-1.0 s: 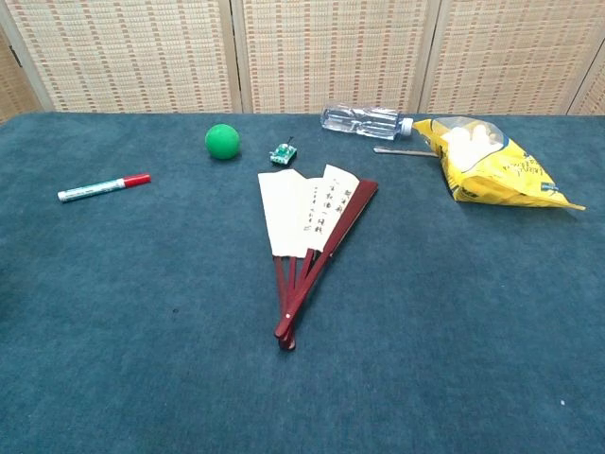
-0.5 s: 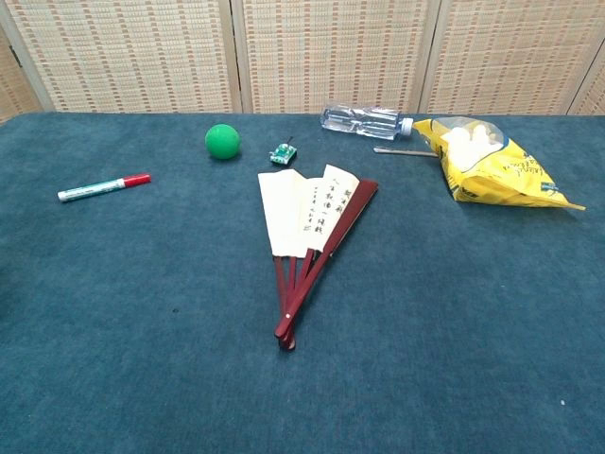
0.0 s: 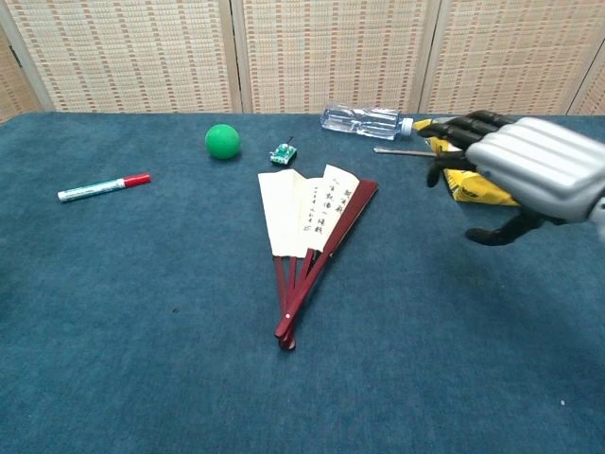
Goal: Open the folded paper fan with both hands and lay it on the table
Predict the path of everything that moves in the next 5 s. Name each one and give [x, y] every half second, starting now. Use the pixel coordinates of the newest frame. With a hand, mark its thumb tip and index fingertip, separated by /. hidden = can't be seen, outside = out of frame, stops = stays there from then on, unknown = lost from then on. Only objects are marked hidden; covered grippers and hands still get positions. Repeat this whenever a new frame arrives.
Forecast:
paper folding fan with dark red ribs: [309, 230] [309, 230] [309, 230] [302, 222] [303, 198] [297, 141] [248, 88] [203, 78] [179, 84] [177, 93] [179, 96]
left robot hand: outside outside outside outside outside outside [88, 189]/[99, 140] [133, 167]/[133, 122] [154, 143]/[143, 108] [150, 124]/[135, 101] [136, 111]/[121, 92]
right robot hand: [468, 234]/[431, 184] [370, 250]/[344, 212] [342, 251]/[330, 229] [327, 238]/[322, 224] [326, 207]/[324, 192] [313, 139]/[322, 125] [282, 80]/[298, 65] [221, 61]/[238, 48] [195, 68]/[211, 53] [190, 73]/[203, 58] [197, 74]/[208, 56]

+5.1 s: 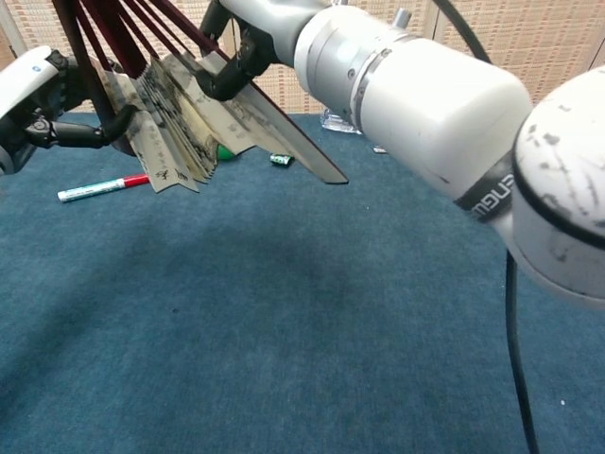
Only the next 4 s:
paper folding fan with dark red ribs: [180, 96] [208, 85] [227, 83] [237, 88] [241, 113] [269, 219] [312, 270] [342, 279] [338, 288]
left robot hand: [133, 109]/[118, 90] [103, 103]/[89, 81] [81, 97]/[70, 68] [63, 97]/[52, 66] [62, 140]/[64, 102] [76, 218]/[106, 154] [64, 253]/[101, 195] [50, 255]/[85, 195] [49, 259]/[81, 195]
right robot hand: [199, 74]/[210, 55] [262, 52]/[276, 34] [316, 45]/[328, 24] [356, 48]/[370, 25] [389, 98]/[402, 79] [427, 227]/[441, 212] [493, 298]/[493, 274] [556, 315]/[475, 201] [603, 322]/[527, 227]

